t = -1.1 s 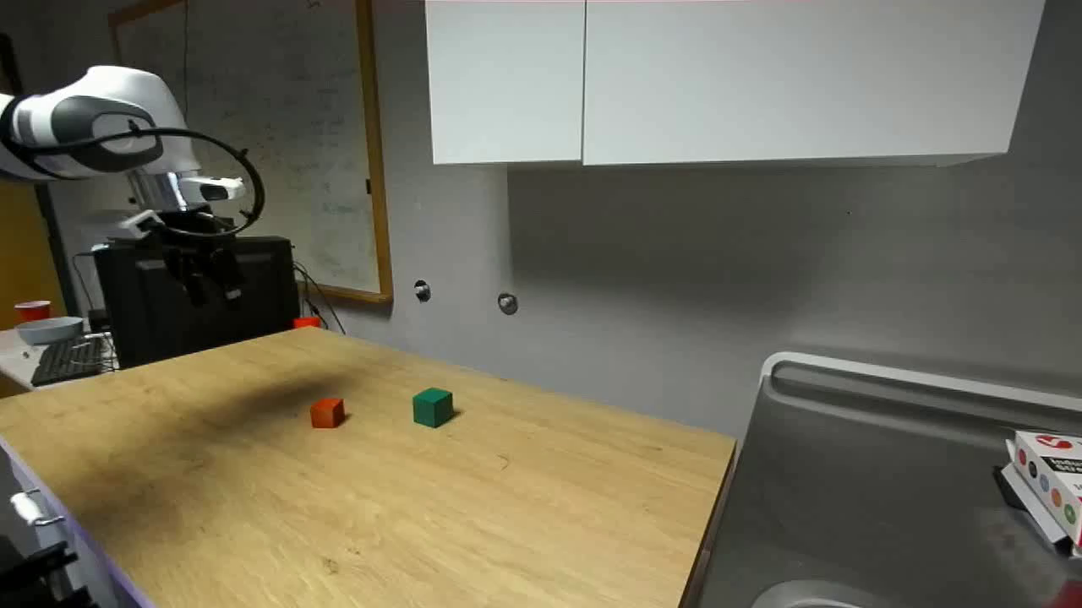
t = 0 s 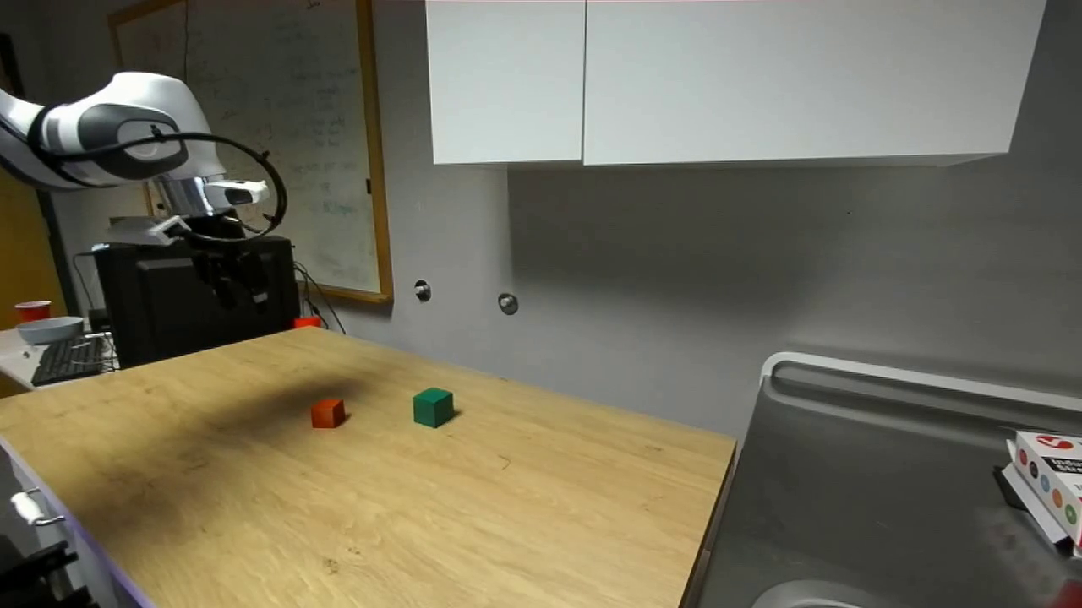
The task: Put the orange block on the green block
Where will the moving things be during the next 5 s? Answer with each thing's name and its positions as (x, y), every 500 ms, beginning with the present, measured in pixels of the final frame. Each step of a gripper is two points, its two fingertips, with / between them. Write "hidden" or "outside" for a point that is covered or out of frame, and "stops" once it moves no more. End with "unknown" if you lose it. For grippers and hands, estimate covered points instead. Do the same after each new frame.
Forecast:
orange block: (328, 412) (328, 412) (328, 412) (328, 412) (328, 412) (336, 407) (366, 383) (395, 369) (416, 365) (425, 372) (433, 380)
gripper: (262, 313)/(231, 308) (313, 345)/(287, 333) (325, 385)/(306, 367) (320, 415)/(304, 394) (327, 422)/(311, 403) (333, 420)/(322, 408) (362, 397)/(351, 385) (402, 369)/(391, 358) (424, 378)/(414, 366) (441, 391)/(431, 378) (441, 394)/(431, 382)

